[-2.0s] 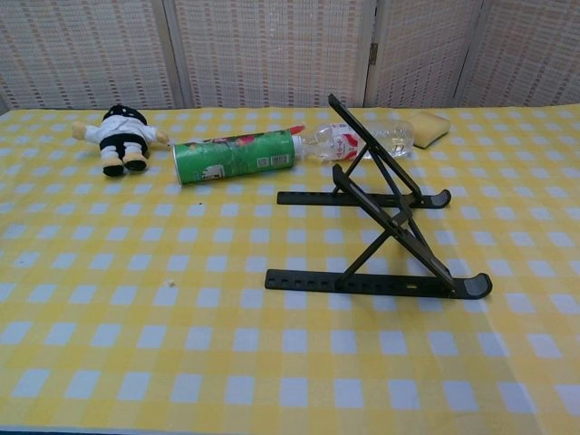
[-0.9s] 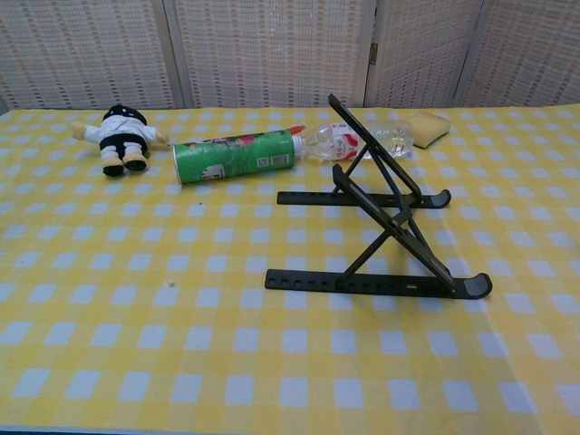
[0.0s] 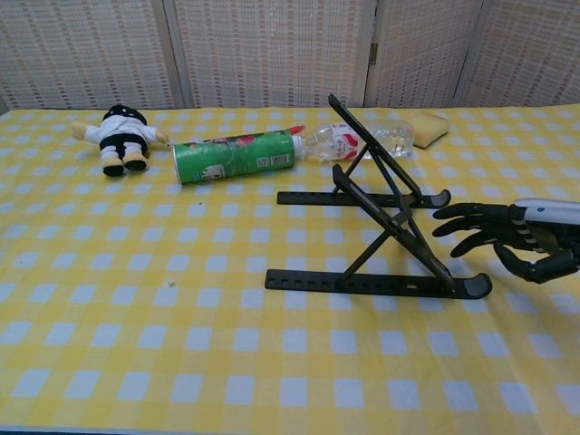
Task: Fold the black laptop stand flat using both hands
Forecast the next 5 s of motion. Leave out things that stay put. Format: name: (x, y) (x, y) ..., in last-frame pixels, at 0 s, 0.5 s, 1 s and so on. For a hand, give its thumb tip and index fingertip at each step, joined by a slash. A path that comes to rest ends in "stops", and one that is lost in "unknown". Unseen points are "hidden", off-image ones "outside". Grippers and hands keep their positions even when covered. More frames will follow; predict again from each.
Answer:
black laptop stand: (381, 220) (332, 233) (295, 249) (295, 249) (295, 249) (277, 261) (248, 283) (241, 289) stops
left robot hand: outside outside outside outside outside outside outside (17, 311)/(67, 180) (60, 342)/(126, 206) (92, 345)/(142, 216) (110, 348)/(152, 225)
right robot hand: (496, 245)/(433, 216) (415, 275)/(324, 237) (303, 295)/(228, 255) (425, 246)/(367, 181) (441, 219)/(405, 165) (394, 245)/(359, 196) (393, 265)/(339, 206) (419, 220)/(362, 159) (430, 208)/(375, 149) (426, 256)/(370, 190) (424, 290)/(365, 214)

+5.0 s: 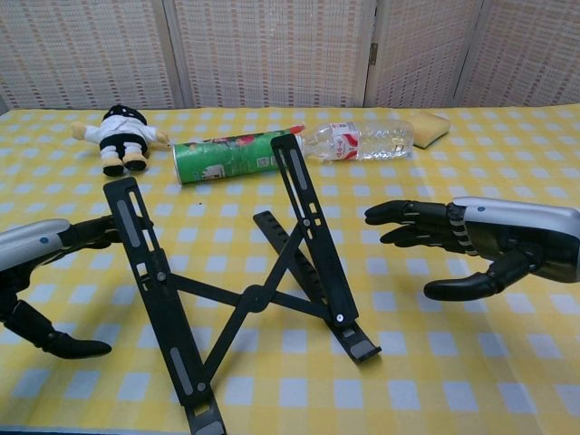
black laptop stand: (241, 289) (241, 289) (247, 287) (258, 285) (230, 266) (224, 270) (220, 270) (200, 274) (181, 294) (173, 307) (174, 305)
left robot hand: (110, 348)/(152, 225) (138, 355)/(179, 232) (158, 351)/(193, 229) (172, 335)/(204, 219) (151, 271)/(172, 166) (103, 253)/(124, 148) (51, 244)/(65, 140) (23, 248)/(35, 142) (16, 259)/(31, 149) stops
right robot hand: (424, 290)/(365, 214) (382, 265)/(328, 193) (372, 247)/(330, 186) (366, 267)/(328, 204) (359, 281)/(312, 210) (388, 288)/(333, 215) (337, 243)/(304, 179) (311, 244)/(256, 164) (336, 312)/(228, 196) (347, 339)/(232, 222) (340, 305)/(248, 225)

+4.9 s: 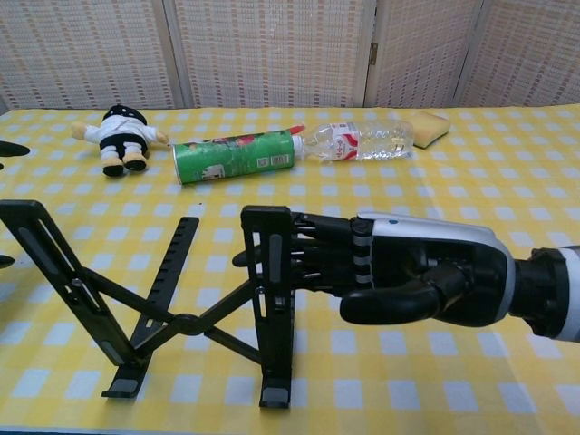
black laptop stand: (174, 304) (173, 307) (173, 311) (174, 313) (174, 313) (175, 311) (186, 298) (189, 299) (196, 290) (192, 294) (190, 296)
left robot hand: (14, 261)/(29, 150) (15, 260)/(30, 150) (17, 259)/(32, 150) (26, 281)/(63, 166) (55, 328)/(119, 201) (99, 348)/(161, 222) (120, 323)/(174, 205) (125, 320)/(179, 213) (127, 313)/(175, 238) (119, 317)/(162, 247) (122, 317)/(166, 256)
right robot hand: (341, 308)/(248, 220) (336, 291)/(248, 245) (333, 291)/(247, 261) (341, 255)/(246, 213) (344, 159)/(253, 123) (326, 220)/(249, 172) (318, 285)/(230, 220) (322, 265)/(230, 200) (318, 246)/(231, 185) (309, 263)/(225, 199) (309, 265)/(227, 200)

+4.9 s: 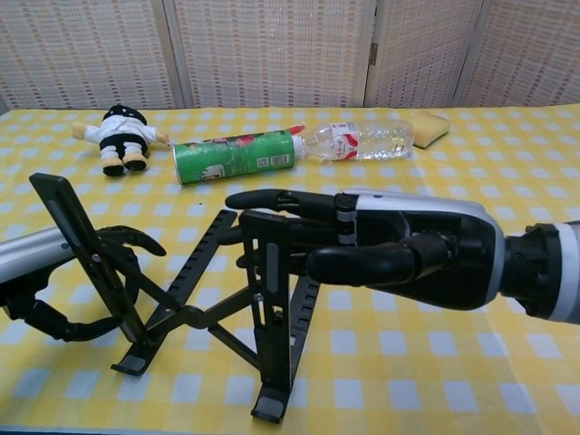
black laptop stand: (189, 297) (194, 291) (197, 288) (220, 273) (244, 277) (254, 290) (254, 290) (254, 290) (254, 290) (254, 290) (237, 285)
left robot hand: (121, 319)/(166, 254) (124, 307)/(166, 266) (125, 289)/(168, 257) (152, 246)/(195, 206) (160, 210)/(198, 151) (138, 193)/(172, 119) (116, 196)/(154, 120) (100, 221)/(136, 134) (84, 232)/(124, 150) (80, 238)/(123, 151) (76, 242)/(119, 153)
right robot hand: (307, 266)/(226, 201) (316, 259)/(233, 196) (355, 234)/(266, 178) (463, 142)/(349, 98) (543, 59)/(416, 29) (541, 92)/(430, 28) (476, 207)/(419, 118) (404, 236)/(408, 214) (356, 247)/(355, 230) (347, 255)/(347, 236) (328, 248)/(324, 228)

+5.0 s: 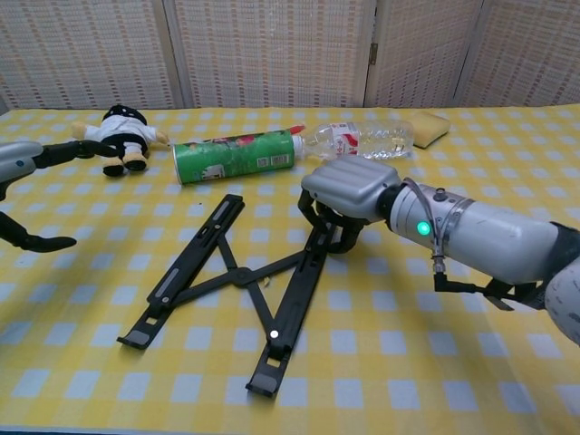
black laptop stand: (237, 285) (218, 282) (214, 282) (214, 282) (214, 282) (214, 282) (214, 282) (208, 285) (208, 296) (208, 304) (208, 304)
left robot hand: (76, 242)/(119, 153) (90, 221)/(134, 147) (124, 220)/(169, 158) (142, 228)/(193, 157) (152, 241)/(203, 167) (157, 247)/(207, 171) (159, 248)/(208, 172) (166, 252)/(214, 175) (177, 260)/(226, 179) (170, 253)/(215, 168) (143, 235)/(181, 147)
right robot hand: (328, 248)/(324, 228) (305, 233)/(300, 216) (304, 253)/(298, 234) (308, 283)/(302, 264) (314, 295)/(308, 275) (305, 300)/(298, 282) (286, 298)/(276, 279) (274, 299)/(261, 281) (261, 304)/(245, 284) (254, 310)/(202, 277) (255, 319)/(147, 276)

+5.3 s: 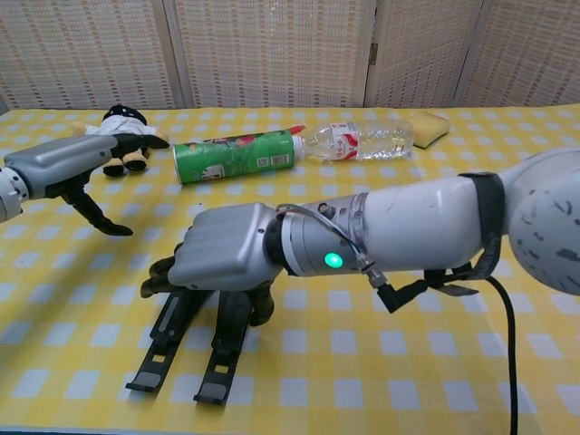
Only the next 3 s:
black laptop stand: (208, 304) (208, 304) (211, 302) (217, 299) (224, 302) stops
left robot hand: (132, 233)/(169, 145) (127, 236)/(163, 149) (124, 236)/(159, 149) (122, 232)/(156, 144) (90, 208)/(118, 115) (50, 188)/(72, 91) outside
right robot hand: (252, 323)/(141, 294) (254, 324)/(149, 299) (249, 320)/(162, 301) (245, 314)/(186, 298) (320, 263)/(226, 202) (418, 198)/(342, 105) outside

